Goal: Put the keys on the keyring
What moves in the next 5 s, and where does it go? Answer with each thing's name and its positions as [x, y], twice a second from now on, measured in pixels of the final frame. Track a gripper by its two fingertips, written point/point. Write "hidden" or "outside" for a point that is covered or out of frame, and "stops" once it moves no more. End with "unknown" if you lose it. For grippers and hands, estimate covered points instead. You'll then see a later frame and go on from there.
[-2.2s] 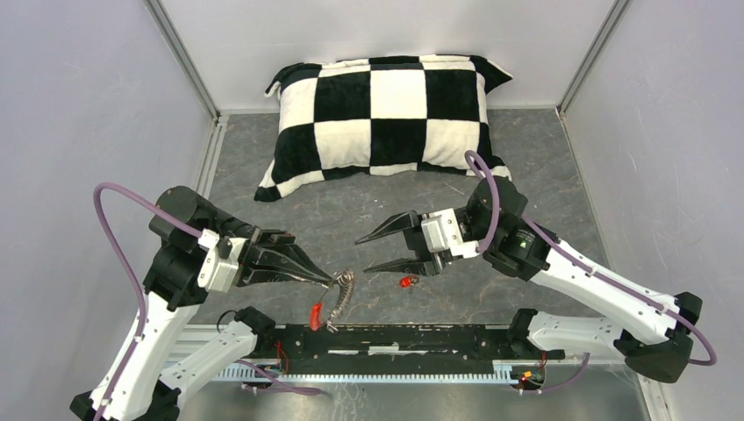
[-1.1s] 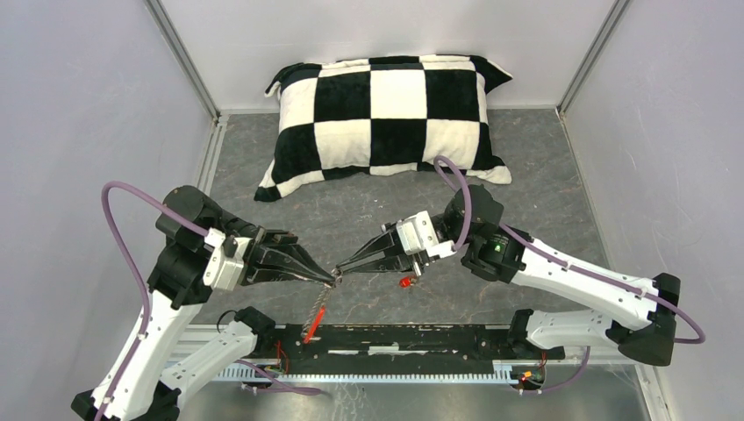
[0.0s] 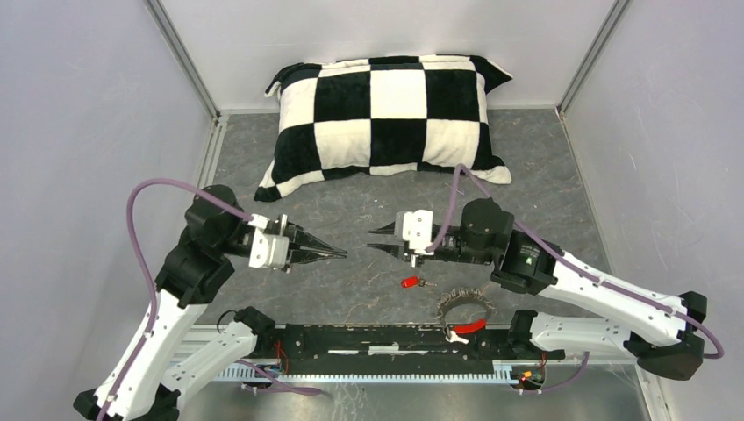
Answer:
large metal keyring with red grip: [464, 313] [464, 313] [463, 312] [463, 312] [458, 304] [426, 249] [394, 244] [381, 259] [372, 271] stops
key with red tag: [415, 281] [415, 281] [415, 281] [415, 281] [415, 281] [404, 264] [398, 241] stops
robot's left gripper: [348, 253]/[348, 253] [352, 237]/[349, 261] [353, 239]/[350, 263] [352, 238]/[349, 263] [352, 238]/[349, 264] [361, 245]/[357, 268] [375, 228]/[372, 253] [383, 232]/[380, 247] [383, 245]/[383, 245] stops
robot's right gripper: [368, 242]/[370, 230] [441, 274]/[469, 258] [461, 268]/[493, 268] [477, 297]/[490, 298] [478, 288]/[478, 288] [441, 237]/[441, 237] [408, 228]/[408, 228] [395, 242]/[395, 242] [385, 249]/[385, 249] stops

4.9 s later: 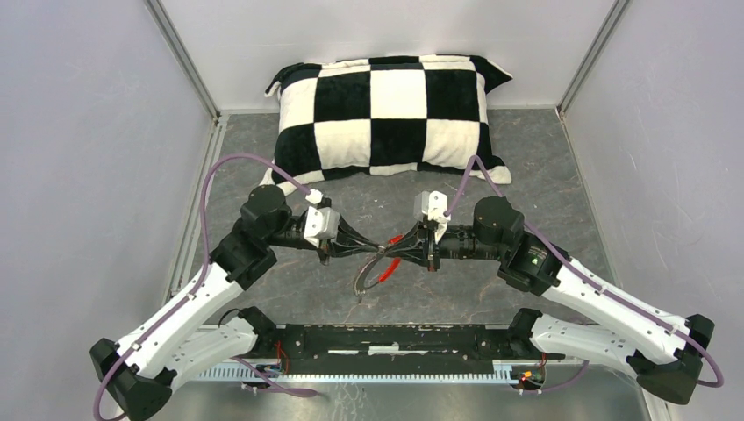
robot's left gripper: [378, 247]/[378, 247] [370, 250]/[370, 250] [370, 254]/[370, 254] [371, 255]/[371, 255] [371, 257]/[371, 257] [371, 258]/[371, 258] [371, 257]/[371, 257] [370, 256]/[370, 256] [365, 255]/[365, 255] stops
robot's right gripper: [386, 249]/[386, 249] [396, 236]/[396, 236] [390, 257]/[393, 232] [383, 258]/[385, 239] [381, 252]/[381, 244] [383, 262]/[383, 246] [379, 258]/[379, 255] [380, 254]/[380, 254] [379, 250]/[379, 250] [380, 252]/[380, 252] [382, 260]/[382, 260]

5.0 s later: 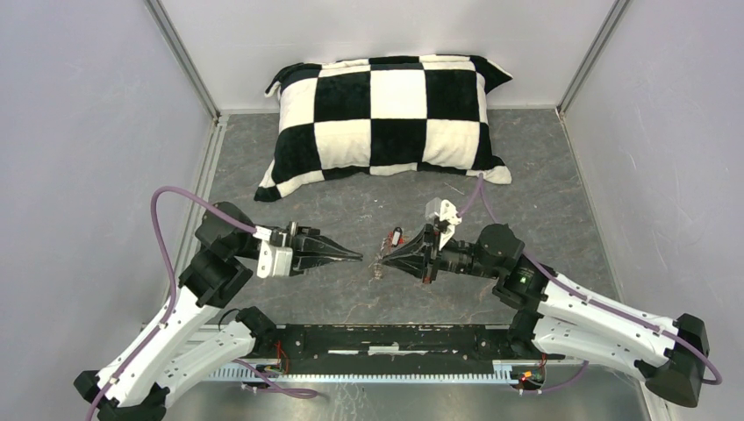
large metal keyring with red grip: [384, 254] [379, 262] [379, 272] [375, 276] [367, 268] [372, 269] [378, 271] [375, 267] [372, 261] stops
robot's left gripper: [363, 256]/[363, 256] [370, 256]/[366, 273] [372, 255]/[369, 268] [371, 266]/[371, 266] [373, 257]/[373, 257] [369, 260]/[369, 260] [367, 266]/[367, 266] [372, 250]/[371, 254] [327, 178]/[340, 204] [290, 214]/[312, 224] [267, 205]/[295, 210]
robot's right gripper: [382, 259]/[382, 259] [382, 257]/[382, 257] [380, 262]/[380, 262] [379, 265]/[379, 265] [384, 260]/[384, 260] [390, 254]/[390, 254] [394, 260]/[402, 233] [404, 249]/[429, 224] [467, 222]/[503, 219] [516, 219]/[550, 228] [508, 206]/[542, 211]

